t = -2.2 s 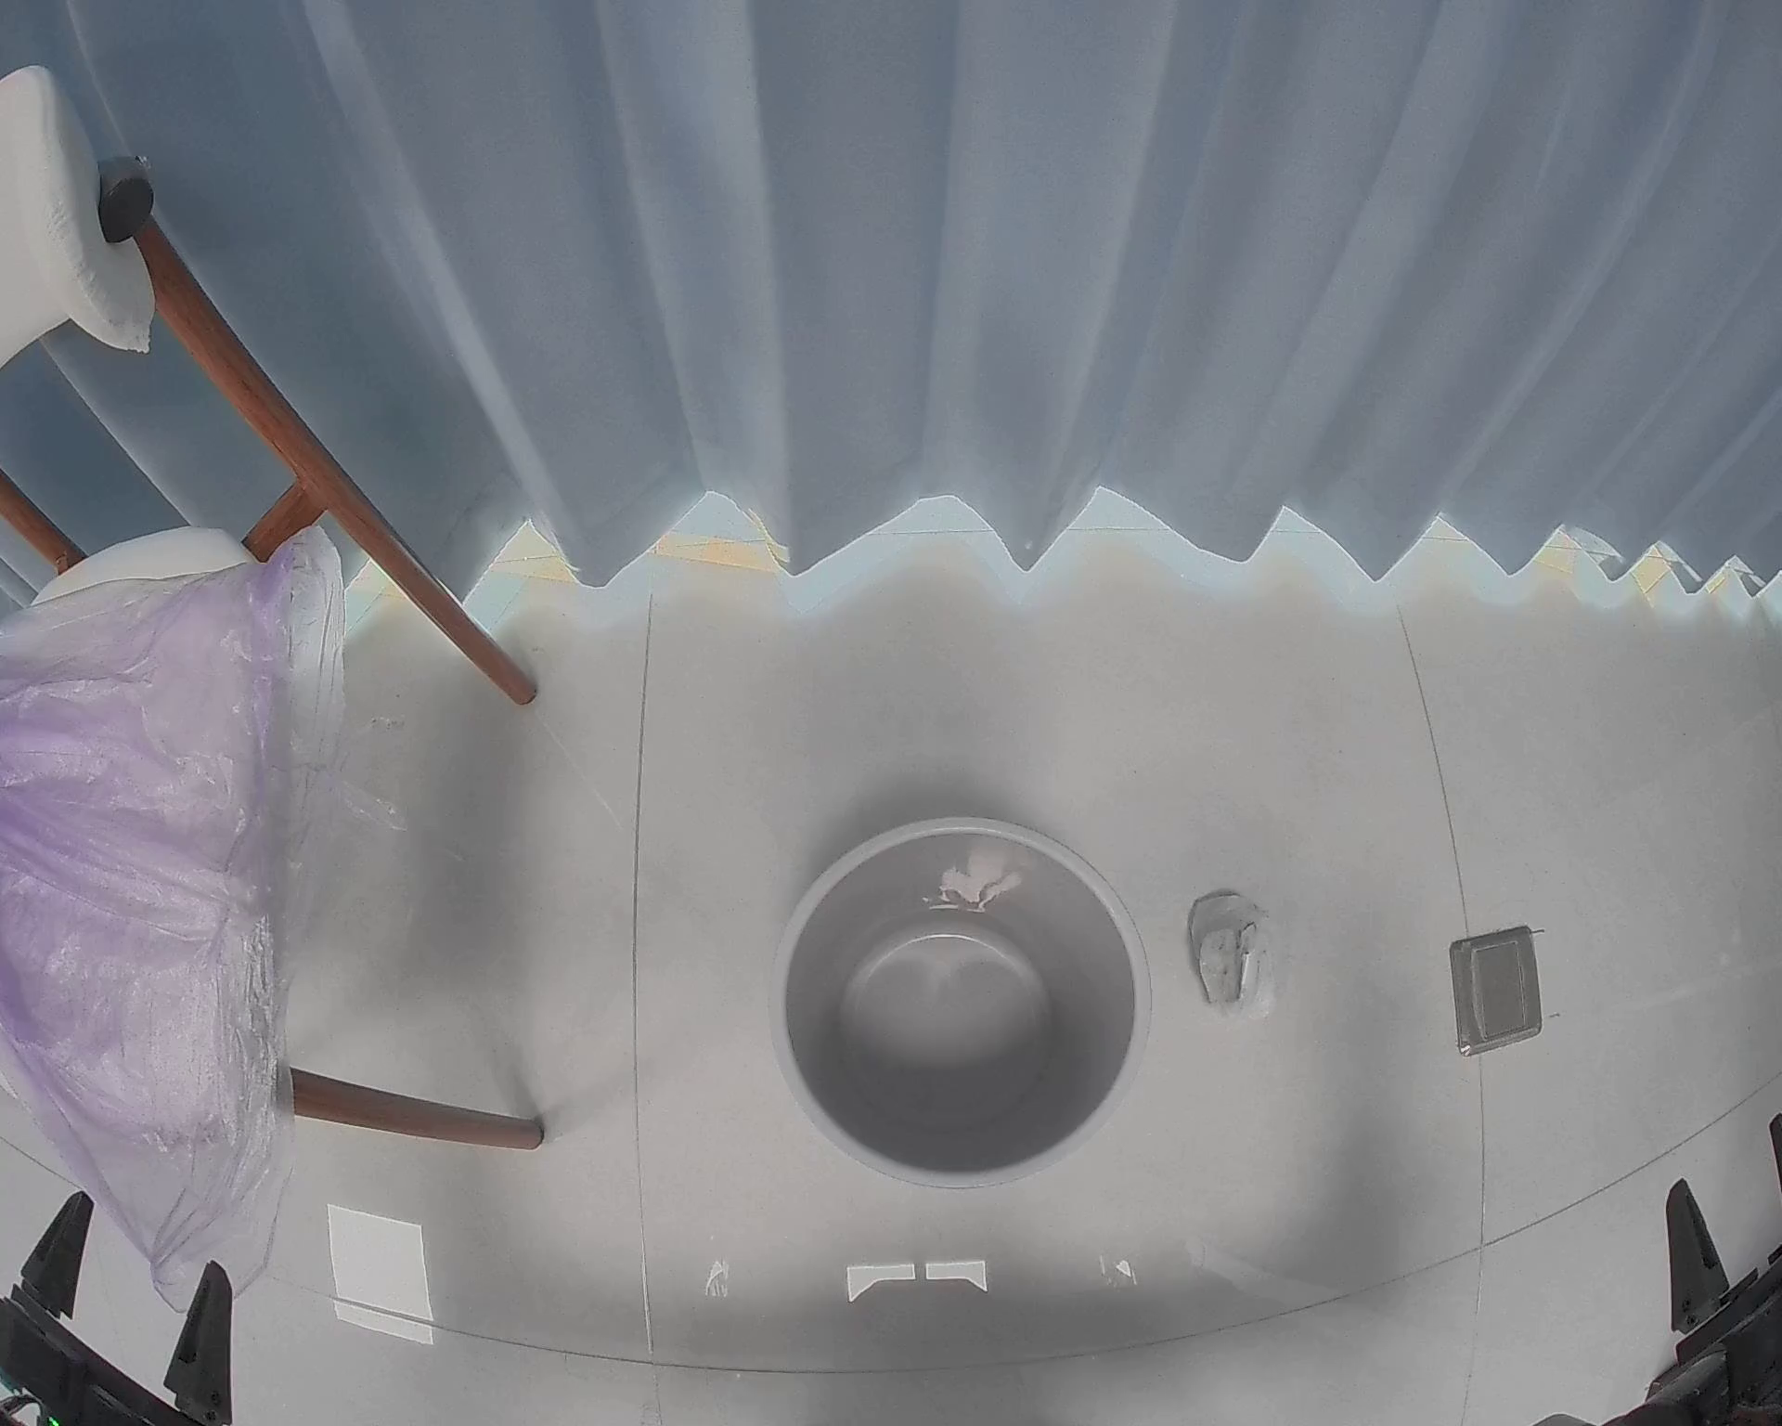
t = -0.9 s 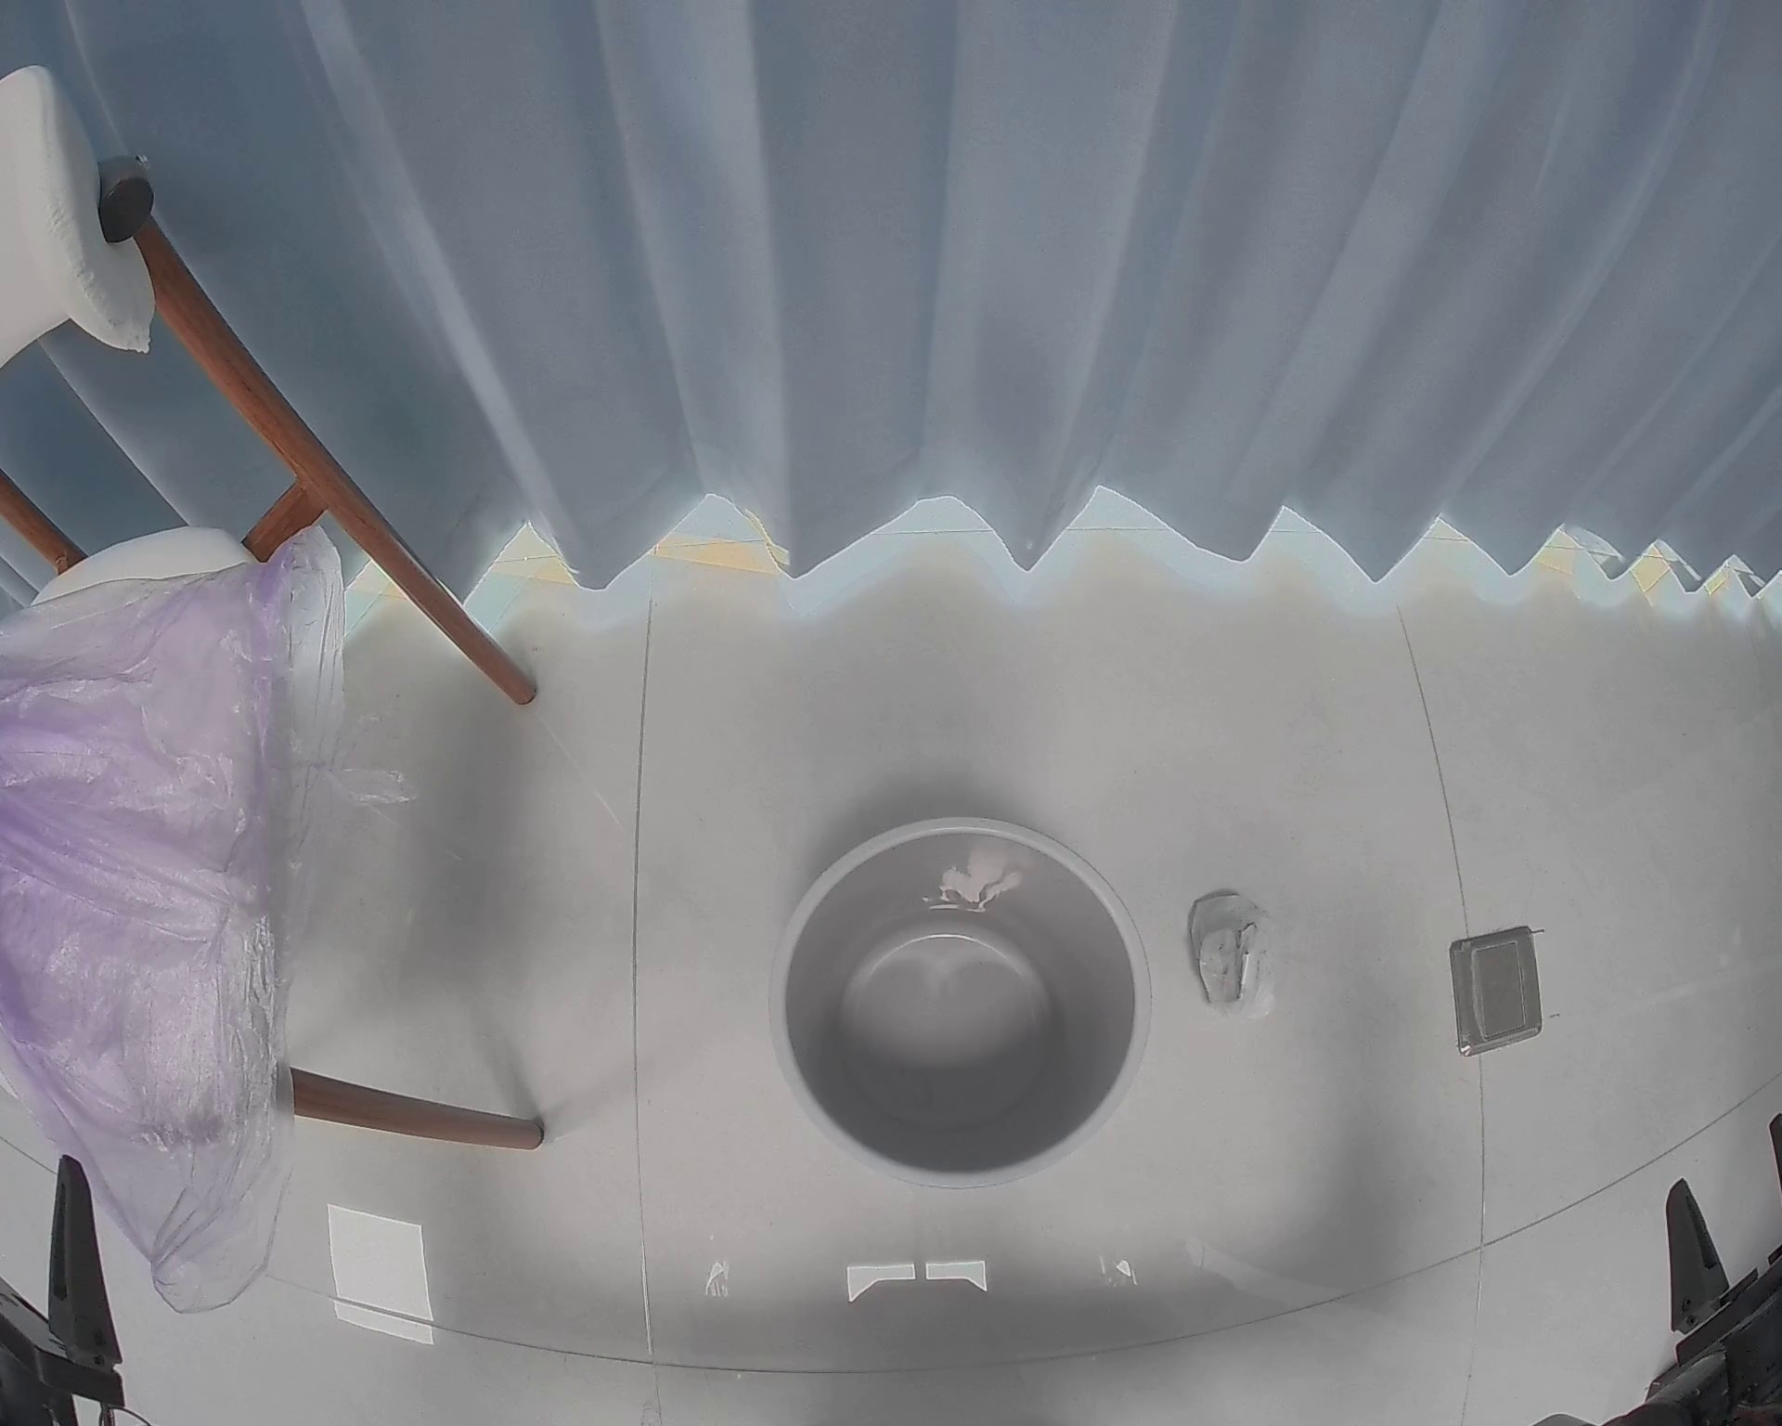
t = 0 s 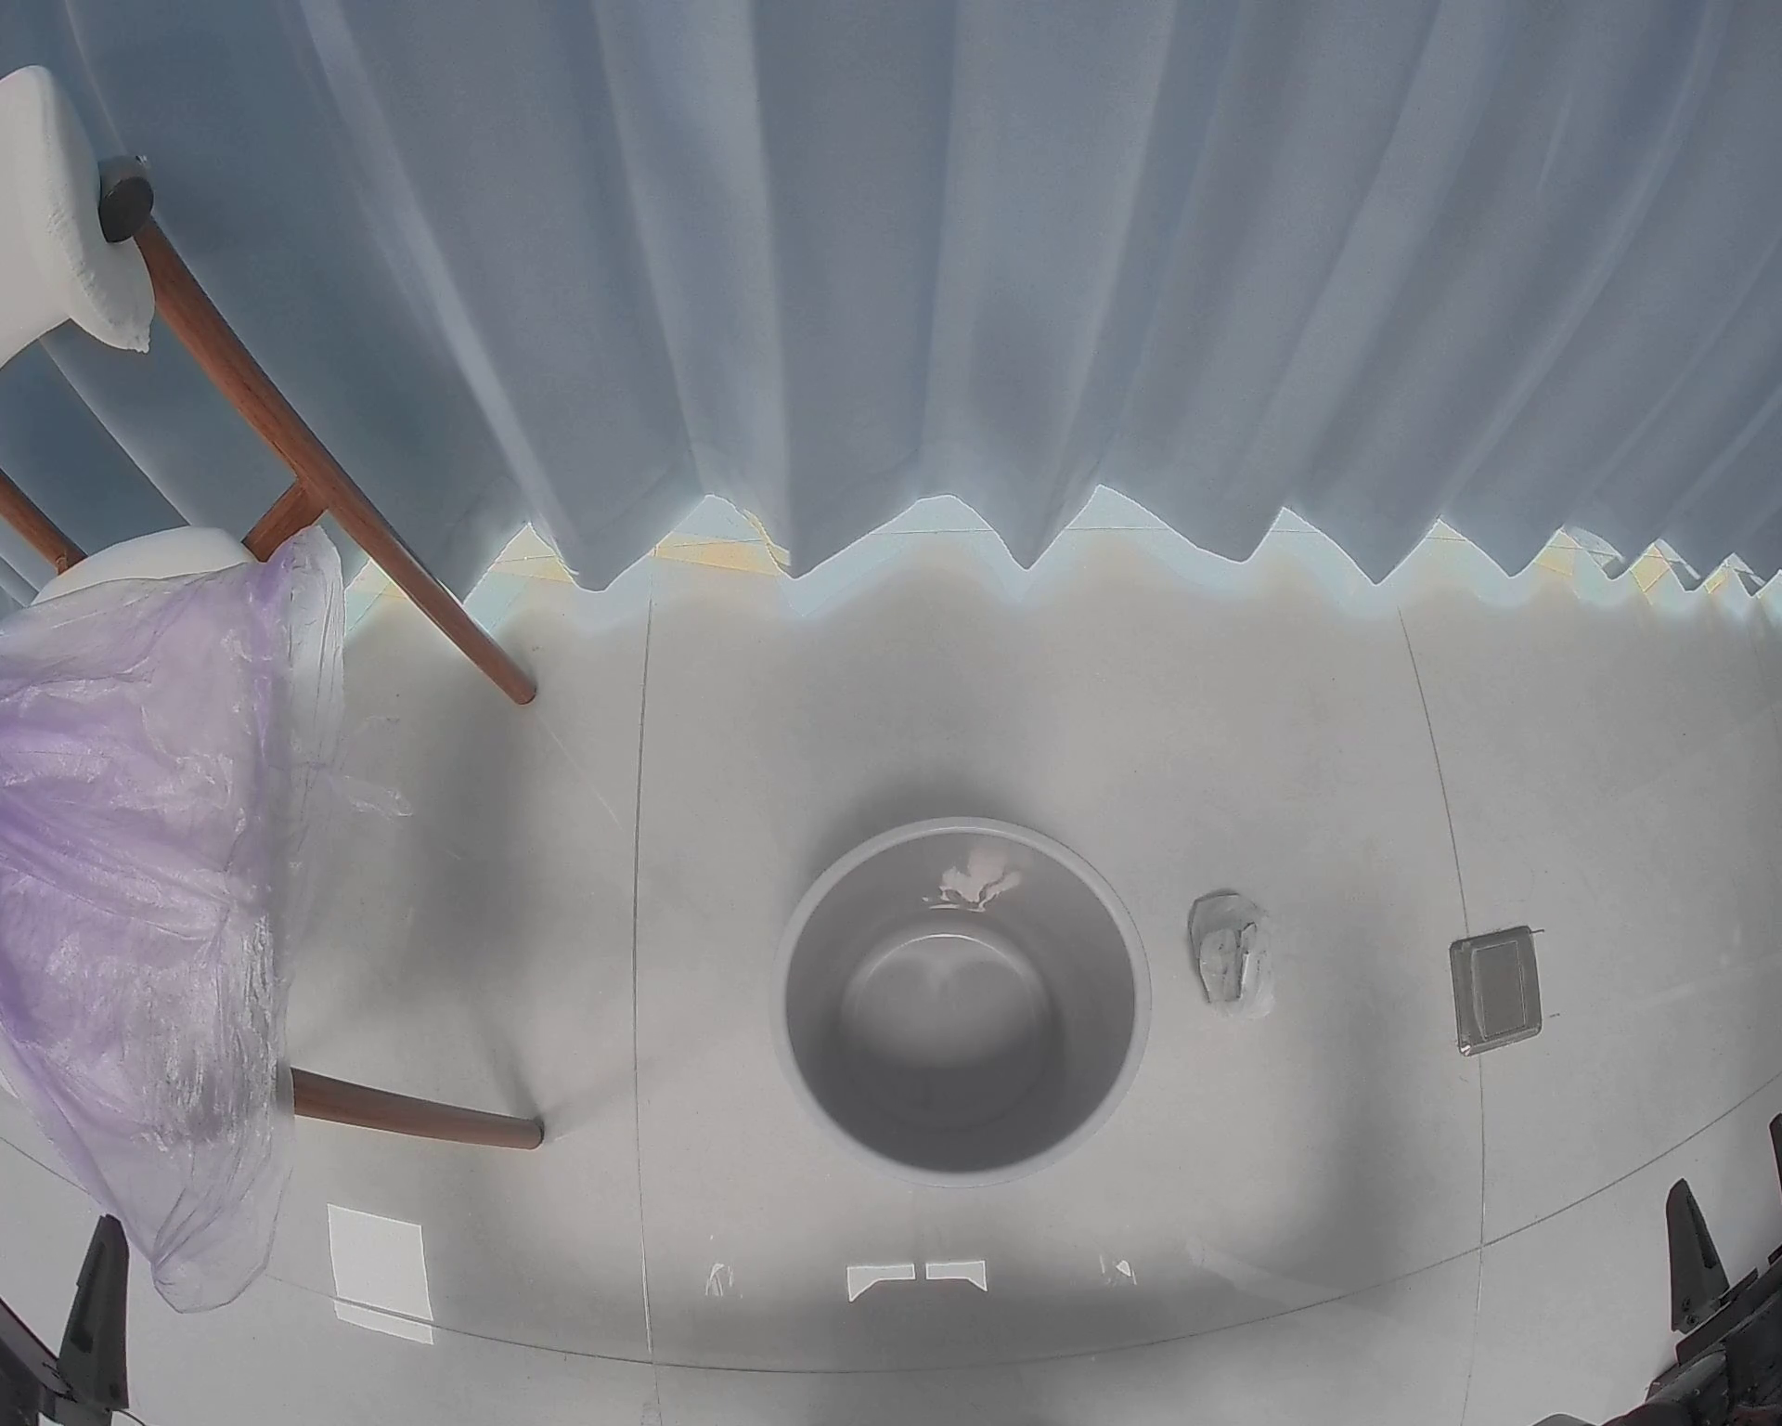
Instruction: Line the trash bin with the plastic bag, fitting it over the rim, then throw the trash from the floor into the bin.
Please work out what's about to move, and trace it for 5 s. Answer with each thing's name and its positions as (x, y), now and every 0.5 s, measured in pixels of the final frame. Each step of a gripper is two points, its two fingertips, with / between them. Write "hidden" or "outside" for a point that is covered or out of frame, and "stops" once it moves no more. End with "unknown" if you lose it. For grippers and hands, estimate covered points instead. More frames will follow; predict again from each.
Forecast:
robot's left gripper: outside/(108, 1220) outside/(135, 1158) (15, 935)/(160, 1105) (48, 790)/(186, 998) (126, 765)/(261, 975) (154, 782)/(285, 984) (204, 726)/(333, 897) (228, 790)/(340, 956) (219, 728)/(323, 874) (209, 771)/(298, 900) (223, 791)/(230, 799)

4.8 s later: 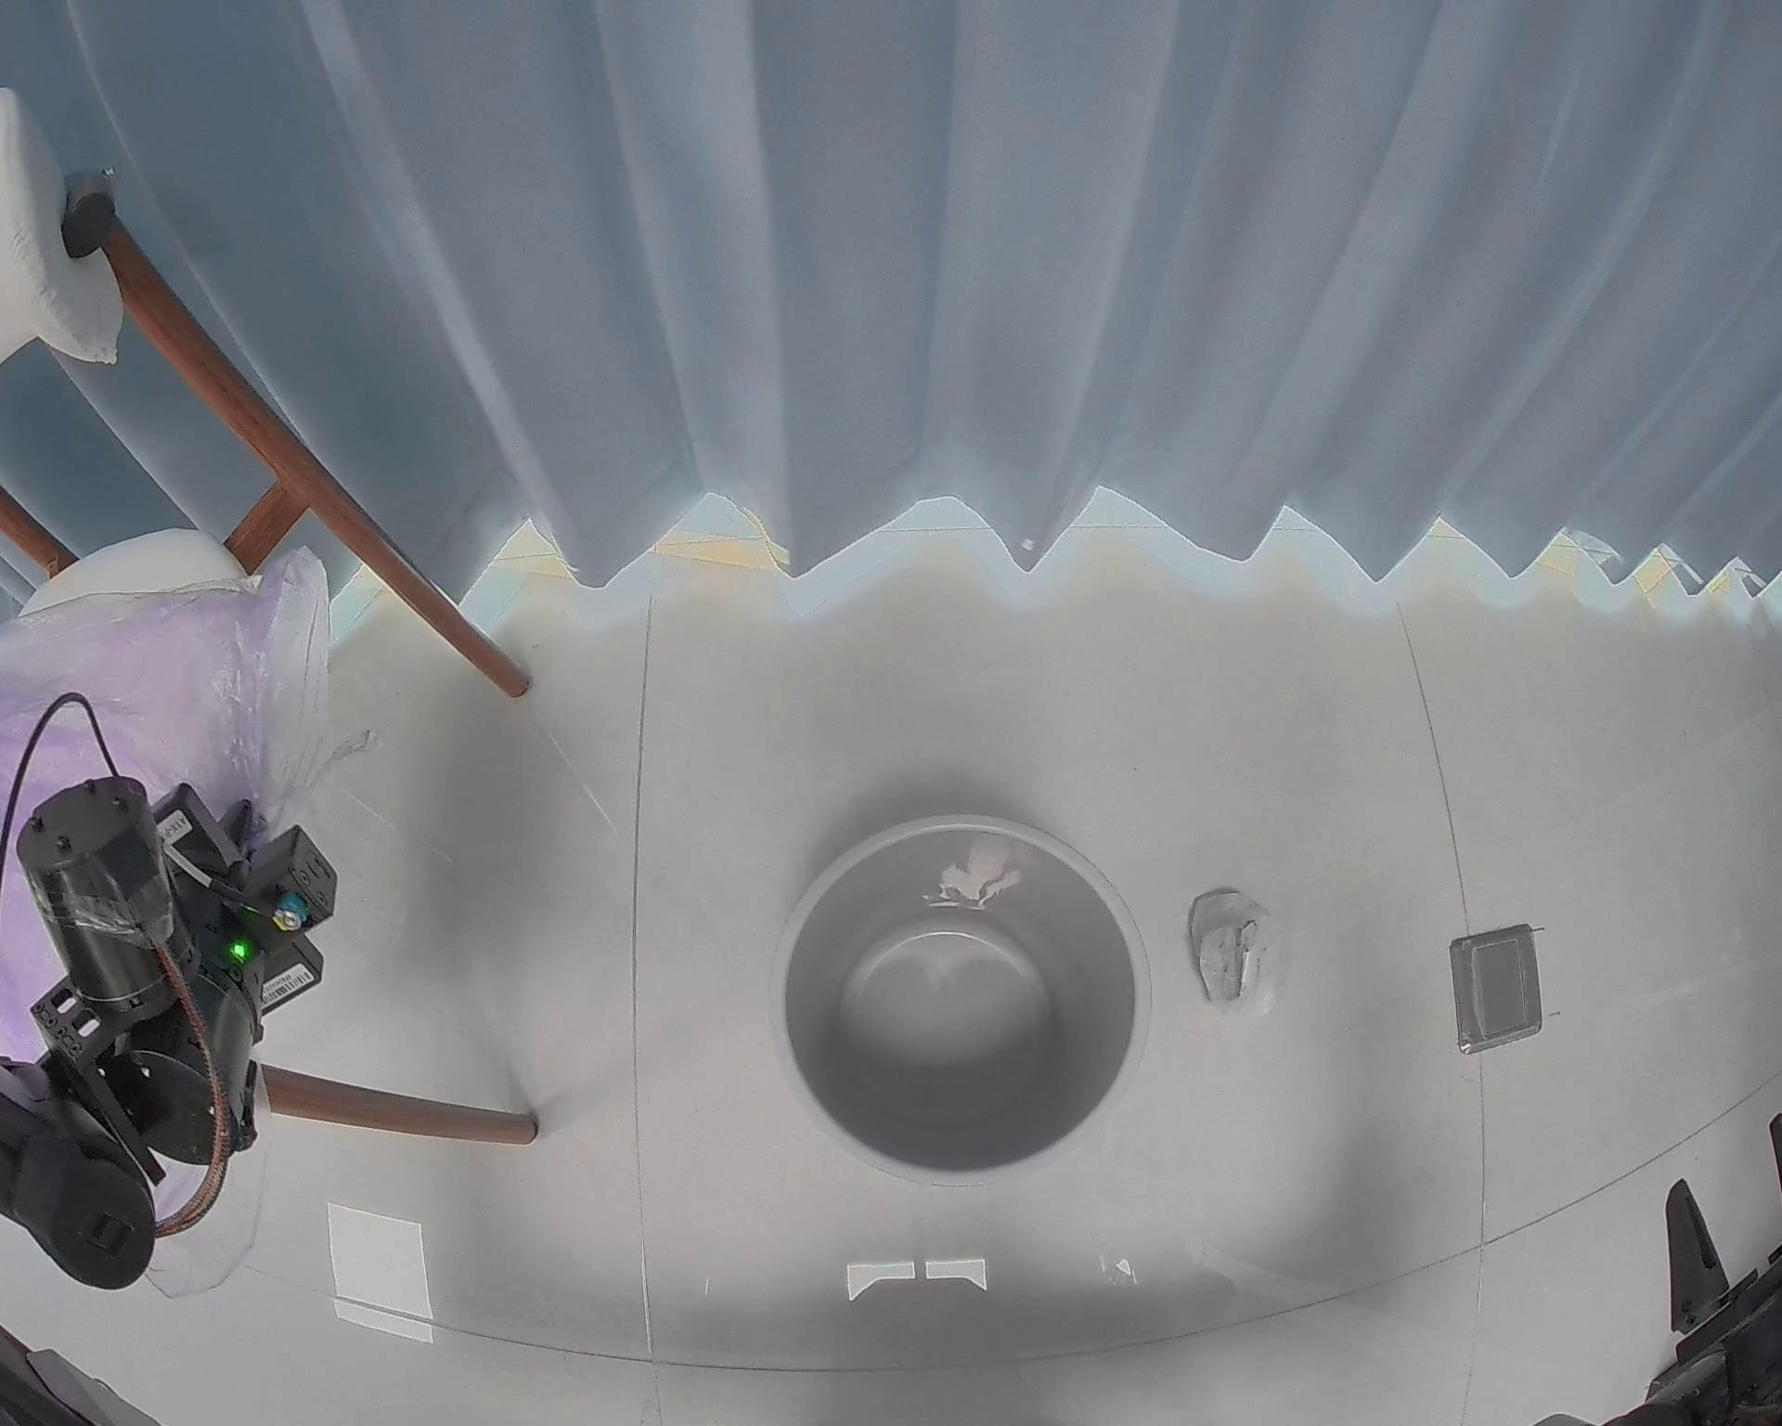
purple plastic bag: (137, 880) (147, 870) (185, 876) (257, 857) (361, 851) (427, 838) (484, 824) (592, 836) (667, 827) (777, 805) (810, 867)
robot's left gripper: (239, 810)/(248, 821) (243, 771)/(252, 777) (303, 778)/(314, 781) (373, 705)/(384, 705) (373, 588)/(379, 585) (300, 376)/(300, 365) (486, 433)/(490, 426) (622, 497)/(628, 491) (721, 204)/(723, 185) (812, 371)/(817, 356) (840, 525)/(847, 516)

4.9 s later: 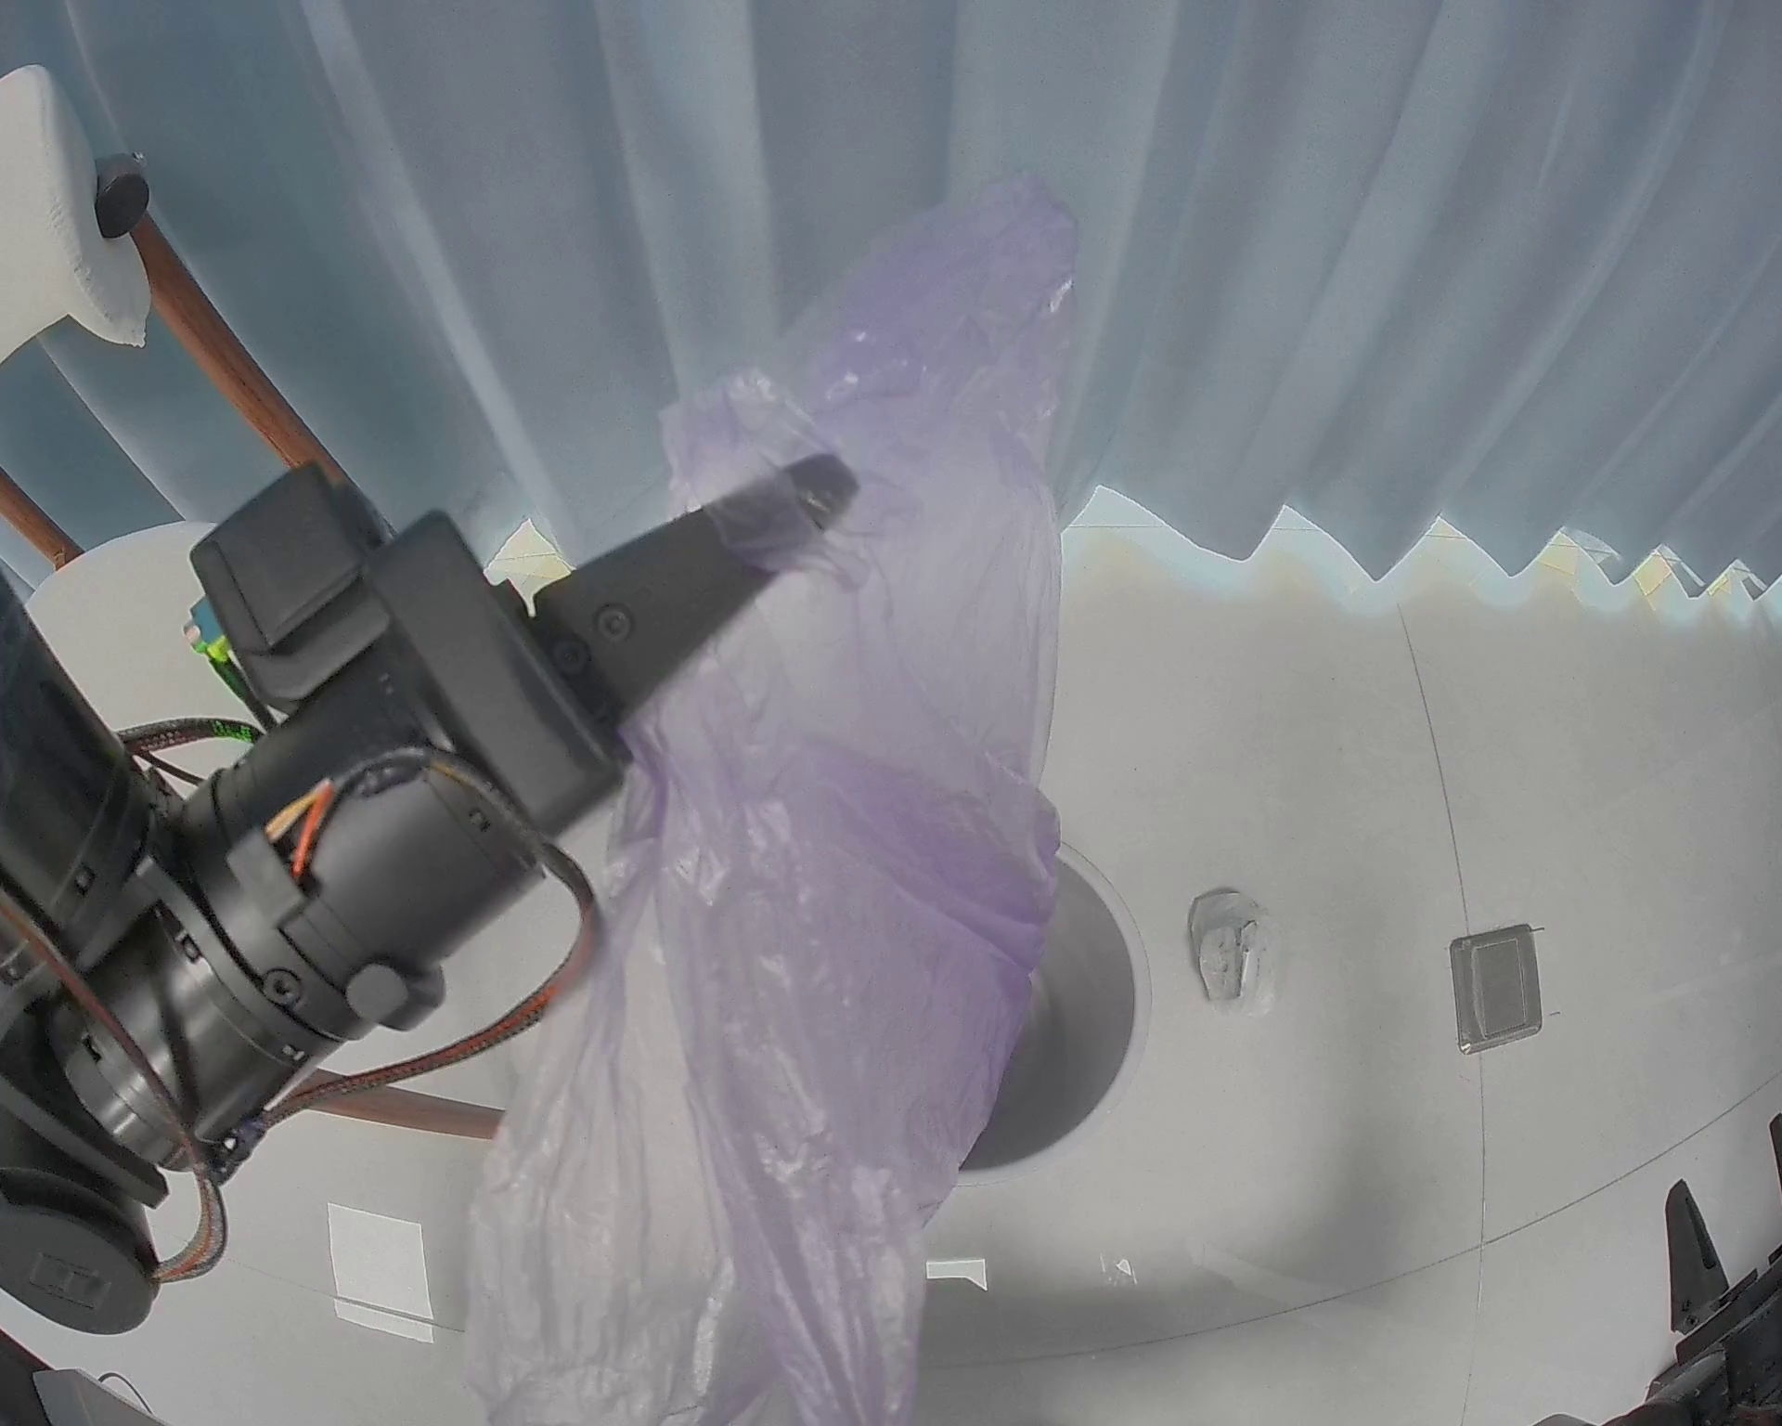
purple plastic bag: (799, 849) (855, 926) (916, 957) (975, 976) (988, 981) (992, 998) (995, 1015) (988, 1014) (974, 1006) (957, 1008) (939, 1015)
robot's left gripper: (828, 488)/(835, 478) (904, 635)/(912, 629) (1004, 724)/(1013, 720) (1027, 794)/(1037, 792) (1036, 823)/(1045, 821) (1040, 865)/(1049, 864) (1039, 907)/(1048, 907) (979, 919)/(988, 919) (973, 907)/(982, 907) (947, 920)/(955, 920) (925, 956)/(934, 958)

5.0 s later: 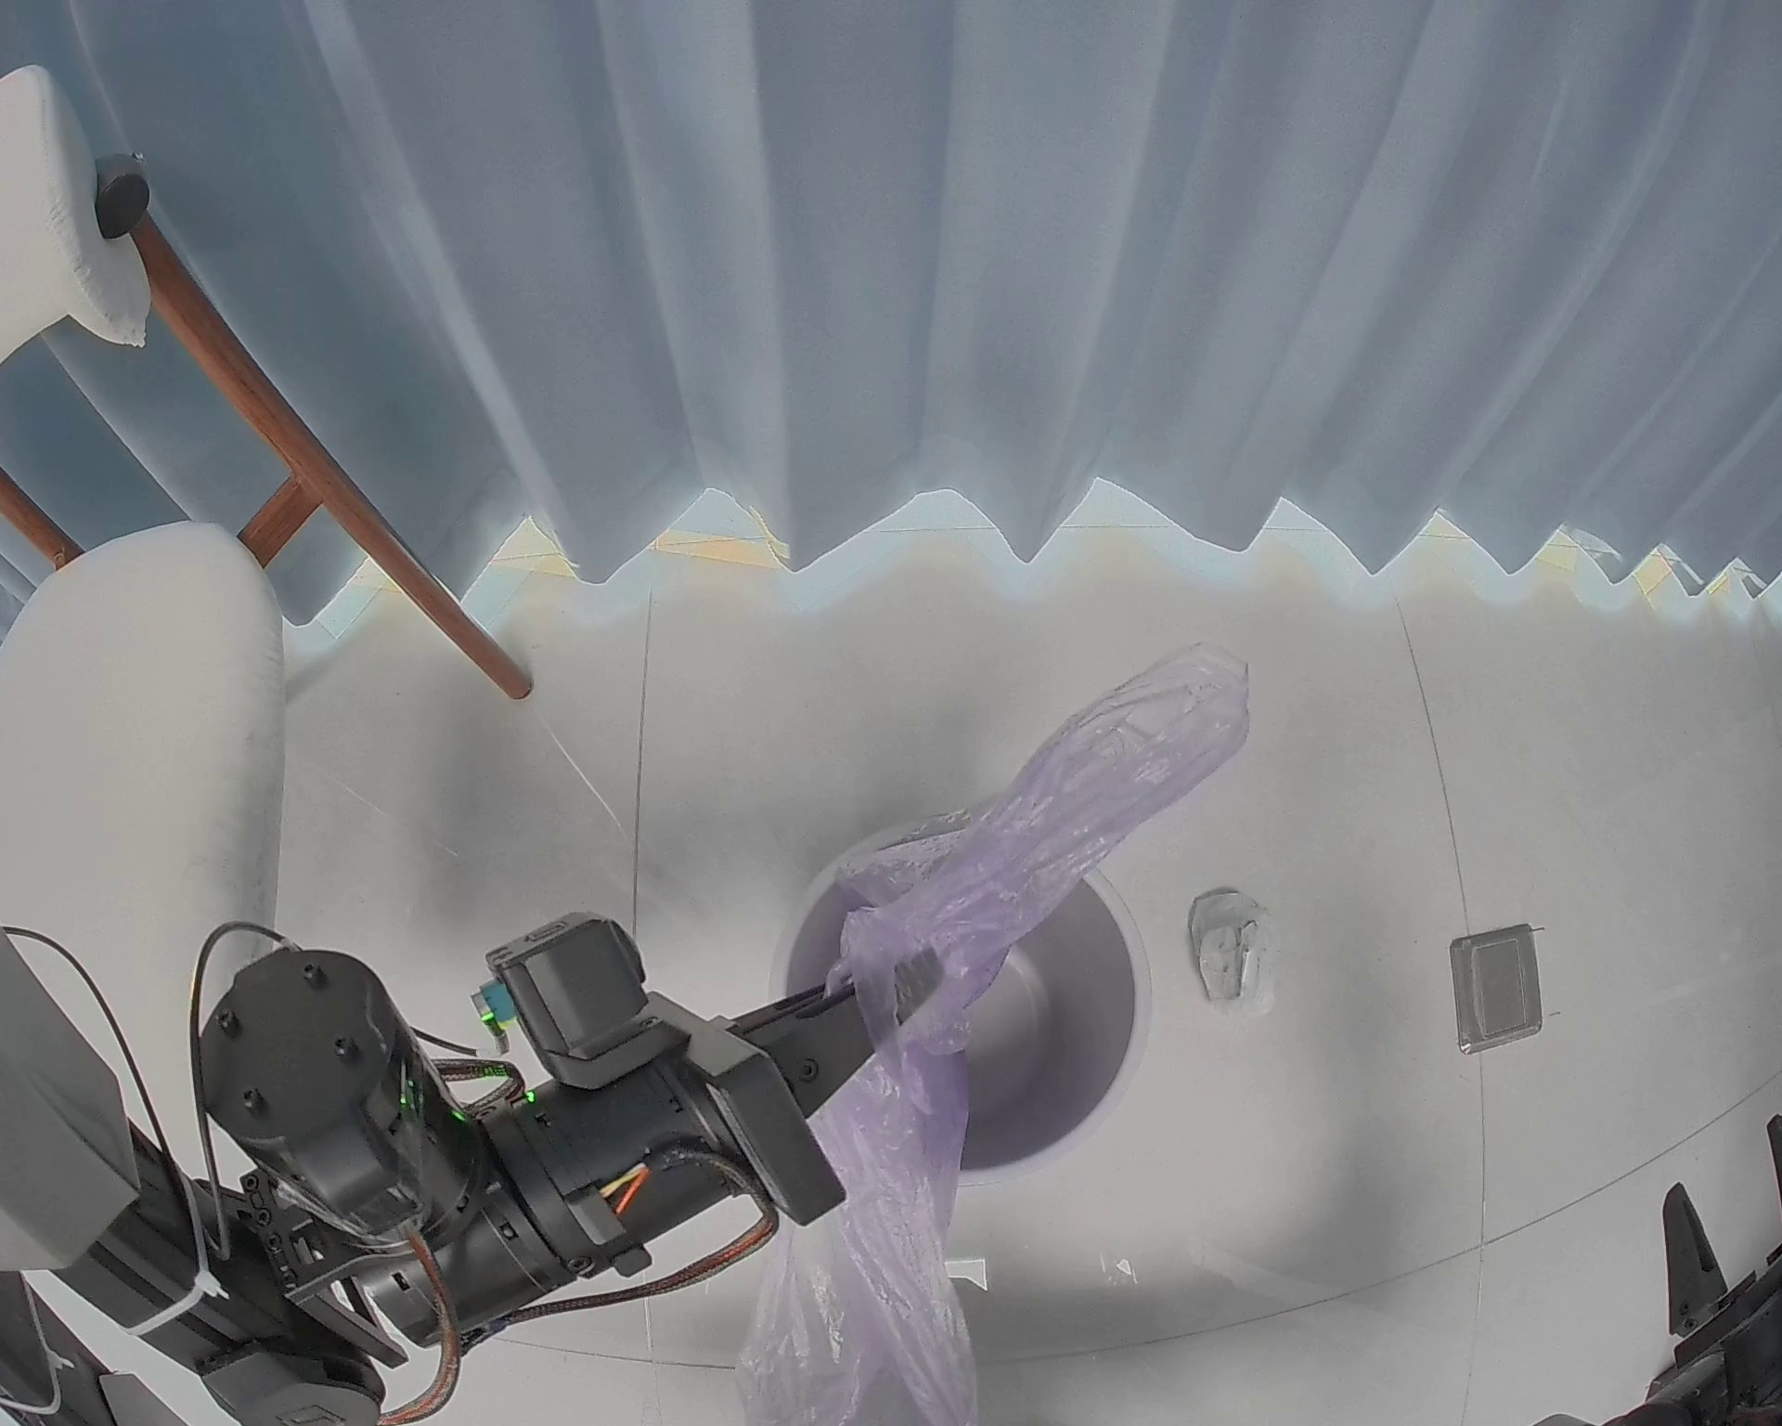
purple plastic bag: (938, 1017) (948, 996) (990, 1029) (981, 1060) (965, 1072) (973, 1079) (947, 1064) (938, 1050) (940, 1039) (944, 1025) (968, 1029)
robot's left gripper: (922, 963)/(932, 965) (946, 852)/(956, 852) (950, 915)/(960, 916) (901, 957)/(910, 959) (945, 948)/(955, 950) (975, 964)/(986, 966) (955, 876)/(966, 877) (953, 866)/(964, 866) (971, 799)/(982, 798) (982, 726)/(991, 723) (990, 830)/(1000, 829)
robot's right gripper: (1678, 1193)/(1772, 1131) (1678, 1192)/(1772, 1131) (1679, 1192)/(1772, 1131) (1678, 1192)/(1771, 1131) (1678, 1193)/(1771, 1131) (1675, 1196)/(1767, 1133) (1677, 1194)/(1769, 1133) (1682, 1189)/(1771, 1132) outside outside (1699, 671)/(1695, 761)

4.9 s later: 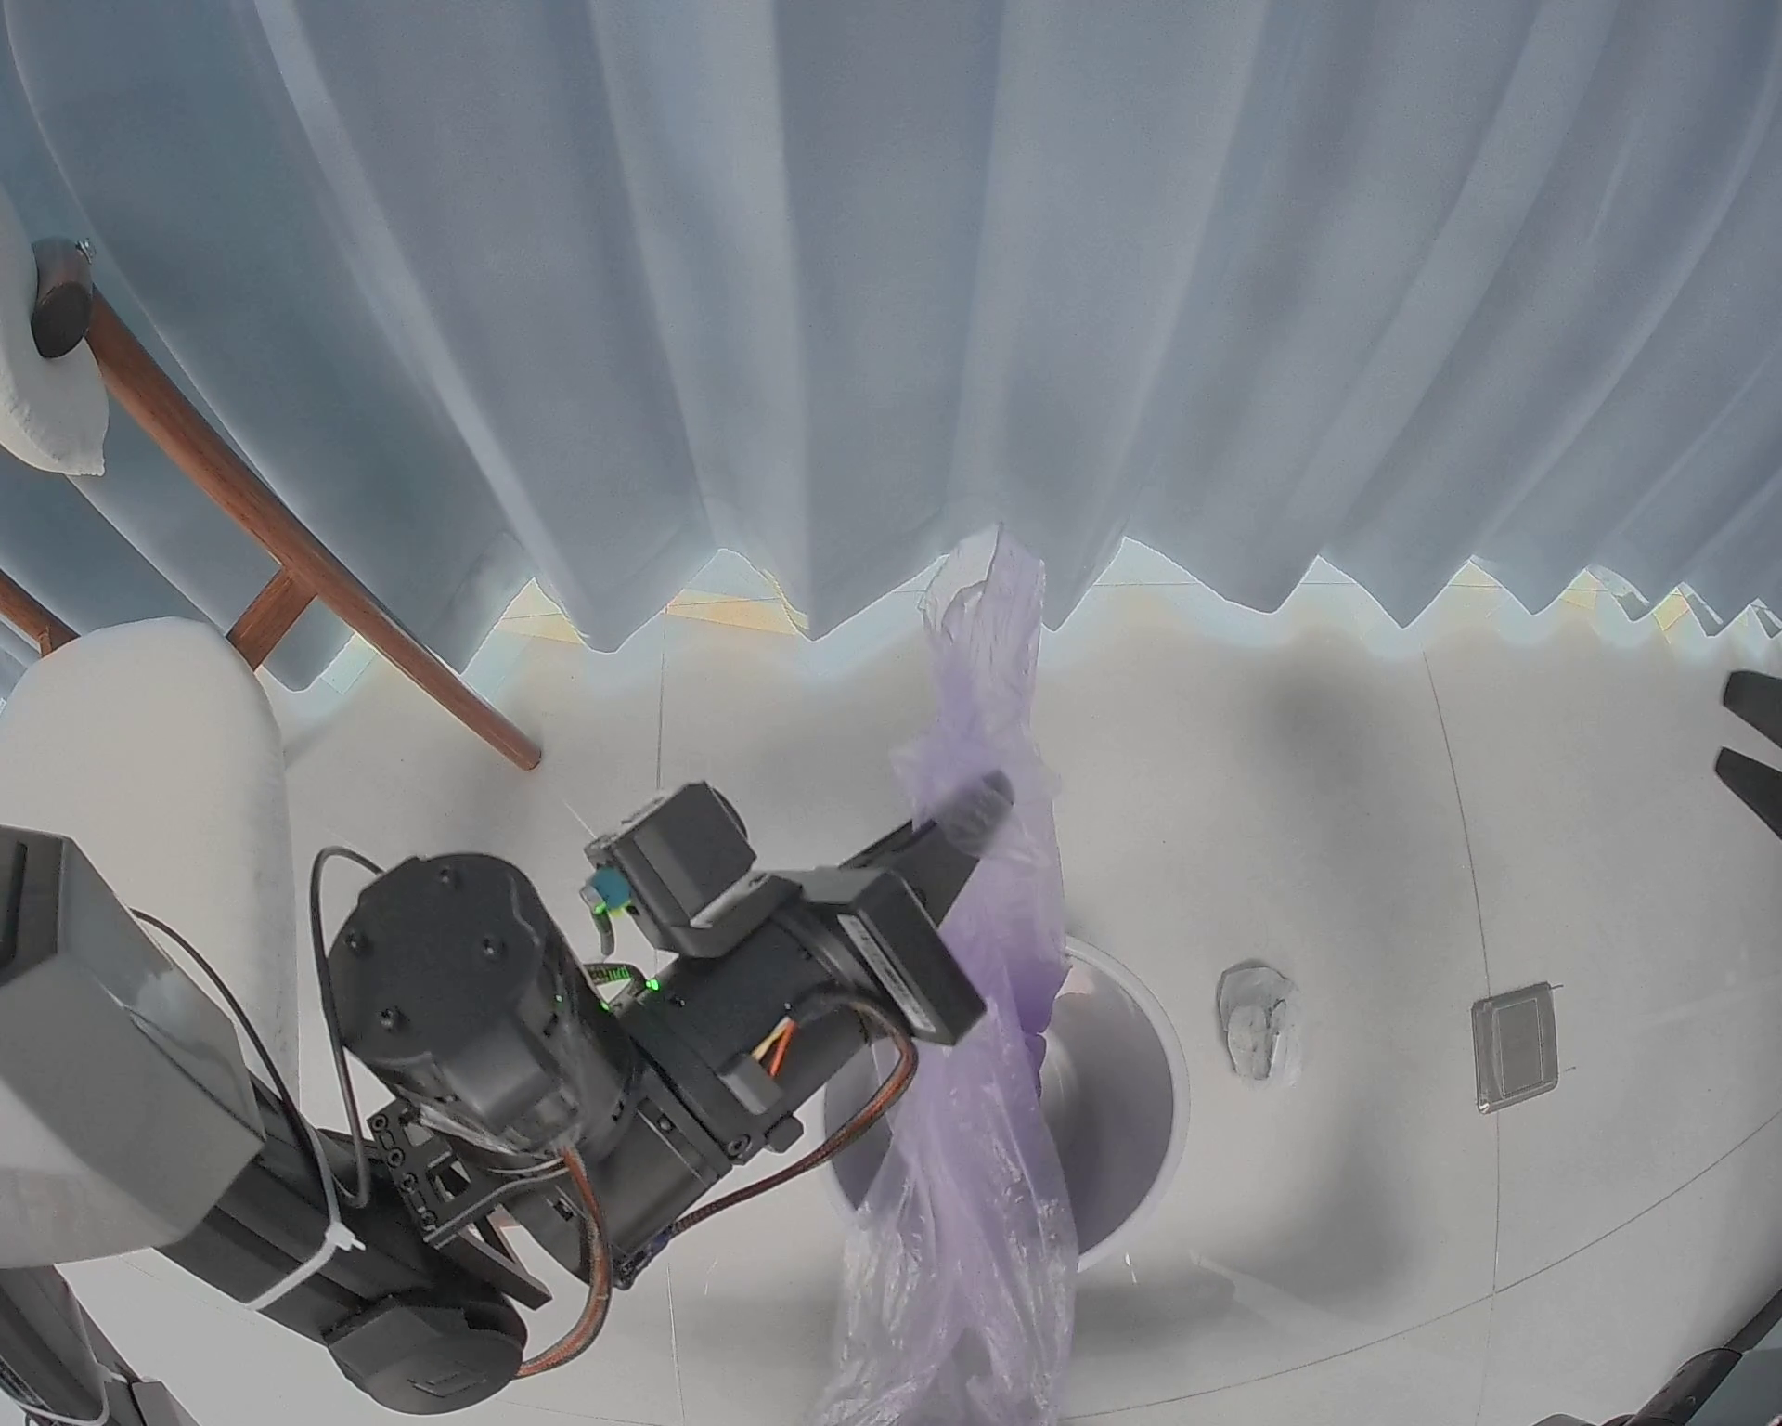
purple plastic bag: (966, 1022) (977, 1072) (1001, 1088) (1025, 1103) (1029, 1103) (1032, 1098) (1032, 1096) (1031, 1099) (1034, 1105) stops
robot's left gripper: (989, 790)/(1000, 789) (1003, 1051)/(1013, 1055) (1009, 1155)/(1019, 1161) (1022, 1195)/(1031, 1201) (1030, 1201)/(1039, 1208) (1029, 1182)/(1038, 1189) (1039, 1187)/(1048, 1193) (1048, 1204)/(1057, 1211) (1057, 1206)/(1066, 1213) (1062, 1213)/(1071, 1220) (1064, 1194)/(1074, 1201)
robot's right gripper: (1731, 695)/(1723, 772) (1560, 724)/(1577, 838) (1380, 1033)/(1452, 1051) (1263, 1064)/(1346, 1088) (1172, 1012)/(1266, 1070) (1149, 1020)/(1254, 1073) (1144, 1033)/(1253, 1085) (1131, 996)/(1234, 1052) (1144, 1029)/(1204, 1059) (1160, 1024)/(1166, 1027) (1179, 1002)/(1185, 1005)

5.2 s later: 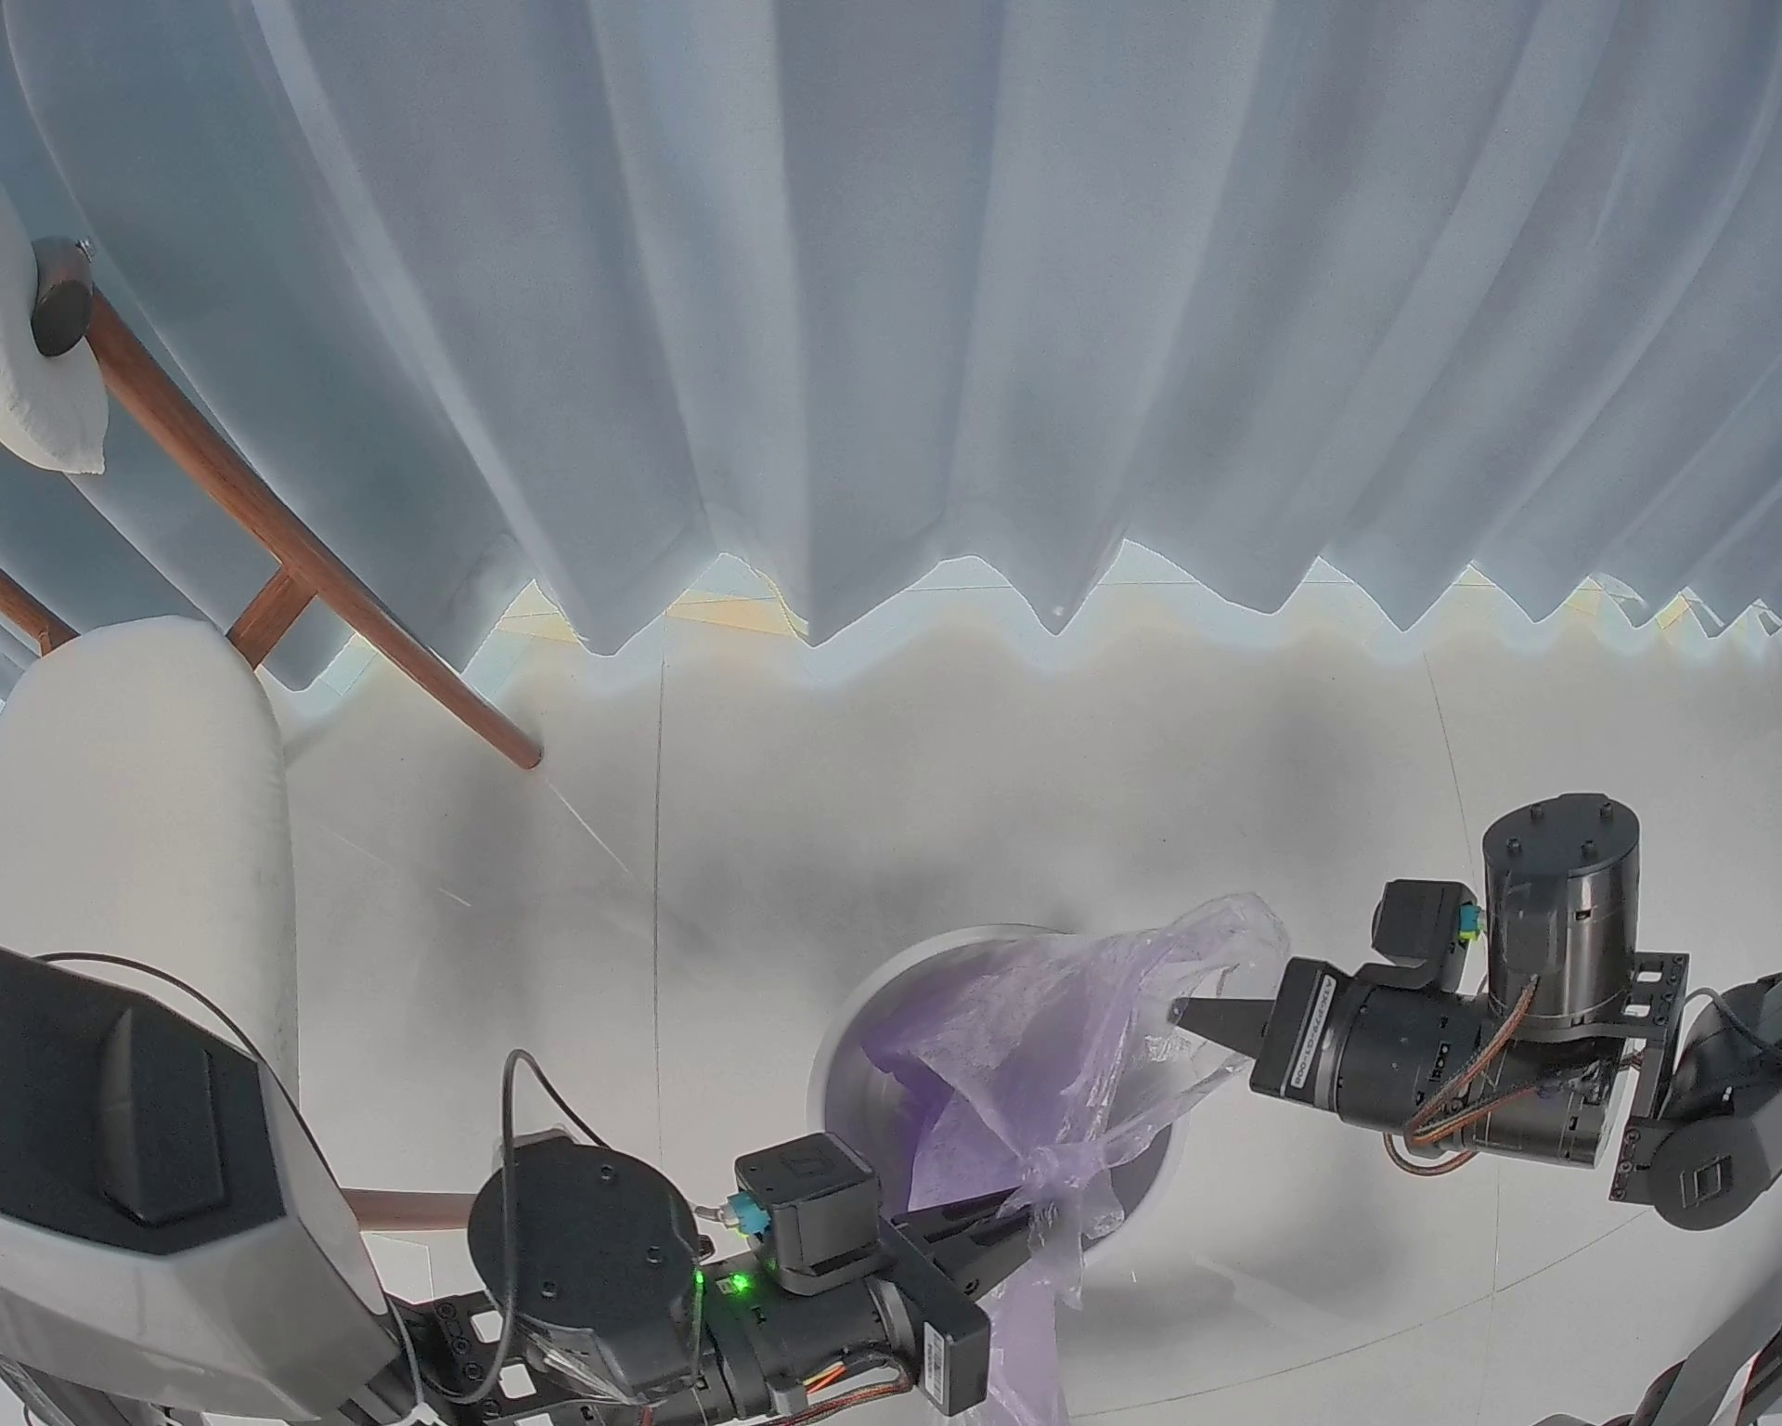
purple plastic bag: (1047, 1106) (1041, 1111) (1044, 1134) (1050, 1134) (1052, 1142) (1052, 1142) (1049, 1140) (1032, 1127) (1016, 1115) (1005, 1109) (1016, 1122)
robot's left gripper: (1064, 1192)/(1074, 1199) (1064, 1219)/(1073, 1226) (1068, 1264)/(1077, 1272) (1070, 1261)/(1079, 1269) (1075, 1269)/(1083, 1277) (1075, 1286)/(1083, 1294) (1073, 1288)/(1081, 1296) (1062, 1152)/(1072, 1159) (1039, 958)/(1050, 962) (1009, 994)/(1019, 996) (991, 1001)/(1000, 1003)
robot's right gripper: (1181, 1018)/(1193, 1023) (1156, 1012)/(1276, 1015) (1172, 1013)/(1295, 994) (1184, 1034)/(1305, 971) (1171, 1035)/(1290, 966) (1193, 989)/(1311, 929) (1253, 962)/(1262, 957) (1227, 986)/(1232, 985) (1215, 898)/(1219, 901) (1220, 928)/(1224, 930) (1212, 938)/(1216, 941)

